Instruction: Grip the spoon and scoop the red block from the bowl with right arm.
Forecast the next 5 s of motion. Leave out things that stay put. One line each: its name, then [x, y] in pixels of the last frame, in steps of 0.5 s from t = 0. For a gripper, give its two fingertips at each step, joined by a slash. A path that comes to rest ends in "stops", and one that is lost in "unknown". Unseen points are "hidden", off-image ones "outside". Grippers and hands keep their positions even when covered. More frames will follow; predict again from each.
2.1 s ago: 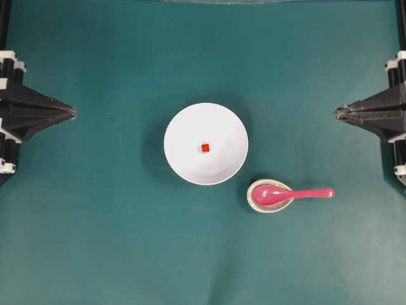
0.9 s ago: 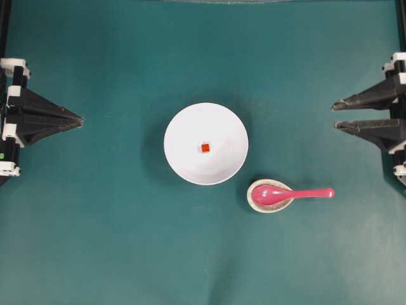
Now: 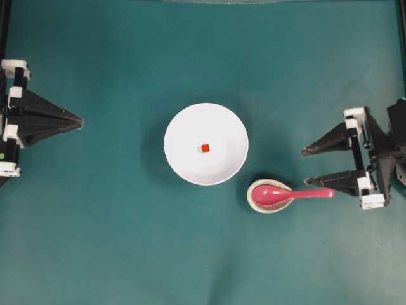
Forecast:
robot's right gripper: [313, 188]/[306, 146] [309, 208]/[304, 169] [305, 211]/[302, 173] [307, 211]/[303, 174] [308, 209]/[304, 176] [308, 208]/[305, 177] [307, 207]/[304, 179] stops

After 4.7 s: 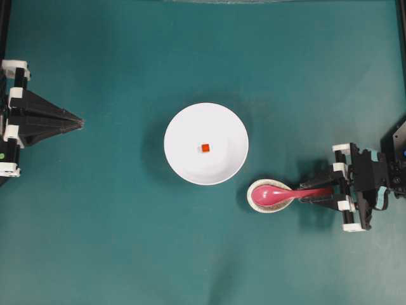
pink spoon: [290, 194] [289, 194] [289, 194] [289, 193] [289, 193] [290, 194] [290, 194] [290, 194] [290, 194] [289, 194] [286, 186]

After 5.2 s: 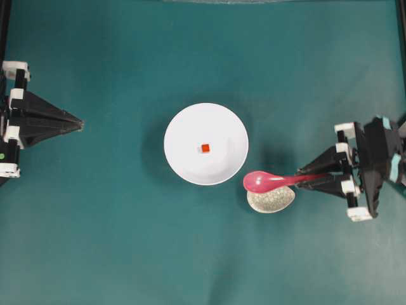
pink spoon: [284, 180] [275, 144] [261, 132] [229, 138] [230, 140] [231, 141] [231, 143] [227, 149] [206, 144] [216, 144] [227, 148]
small red block: [206, 148] [206, 148] [206, 148] [206, 148] [206, 148] [206, 148] [205, 148] [202, 147] [188, 133] [198, 139] [204, 143]
robot's right gripper: [303, 189]/[301, 166] [299, 151]/[299, 127] [284, 139]/[285, 116] [248, 143]/[251, 122] [246, 136]/[251, 114] [247, 145]/[253, 124] [245, 149]/[250, 128] [241, 153]/[246, 133] [219, 147]/[224, 127] [231, 146]/[236, 126] [242, 152]/[247, 132]

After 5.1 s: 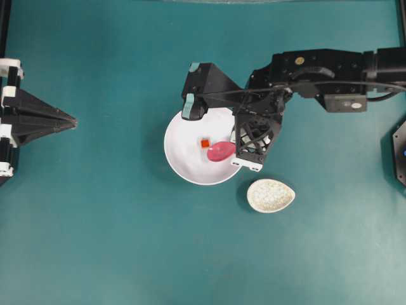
pink spoon: [229, 149] [229, 146] [229, 144] [220, 141] [197, 138] [194, 141] [196, 138] [198, 132] [204, 126] [210, 124] [216, 121]
small red block: [205, 144] [205, 144] [205, 144] [196, 144] [174, 142] [174, 142] [176, 138] [177, 132] [185, 124] [191, 121] [198, 118]
robot's right gripper: [243, 152]/[248, 131] [246, 145]/[251, 124] [246, 144]/[252, 123] [233, 143]/[239, 123] [206, 140]/[212, 120] [204, 143]/[210, 123] [209, 141]/[216, 121] [210, 136]/[217, 116] [222, 137]/[228, 117] [240, 136]/[246, 116] [239, 132]/[245, 111]

